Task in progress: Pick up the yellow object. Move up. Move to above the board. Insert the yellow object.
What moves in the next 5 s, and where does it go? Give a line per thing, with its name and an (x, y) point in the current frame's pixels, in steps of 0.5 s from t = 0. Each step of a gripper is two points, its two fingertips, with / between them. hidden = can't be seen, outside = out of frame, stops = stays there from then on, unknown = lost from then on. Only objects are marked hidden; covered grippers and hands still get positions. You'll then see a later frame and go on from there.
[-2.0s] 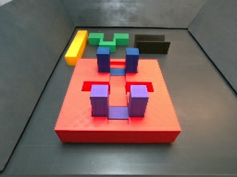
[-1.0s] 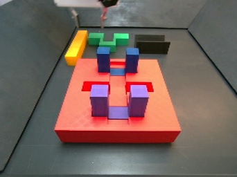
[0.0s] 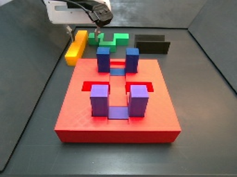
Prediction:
yellow bar: (77, 47) (77, 47) (77, 47) (77, 47) (77, 47) (77, 47) (77, 44) (73, 28) (70, 13) (67, 1) hidden
gripper: (96, 40)/(74, 40) (91, 39)/(69, 39) (88, 44)/(66, 44) (88, 46)/(66, 45) (82, 46)/(72, 46) (82, 46)/(72, 45) (83, 46)/(74, 45) (83, 43)/(73, 42) (82, 28)/(71, 28) outside outside

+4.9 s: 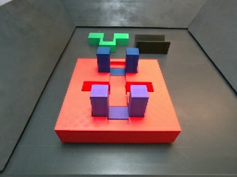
yellow bar: hidden hidden hidden (136, 7) (134, 30) (127, 59) (120, 70) (119, 73) (121, 73) (122, 77) (120, 80)
gripper: outside outside outside outside (141, 27)/(119, 27) (137, 57)/(118, 57) (128, 64)/(109, 63) (128, 68)/(110, 66) (130, 66)/(111, 66) (129, 73)/(111, 72) (128, 80)/(111, 79)

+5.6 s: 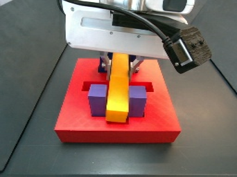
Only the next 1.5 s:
yellow bar: (119, 83) (119, 85) (119, 86) (119, 88)
gripper: (127, 79)/(111, 78) (127, 82)/(111, 81) (126, 82)/(110, 82) (126, 84)/(110, 84)

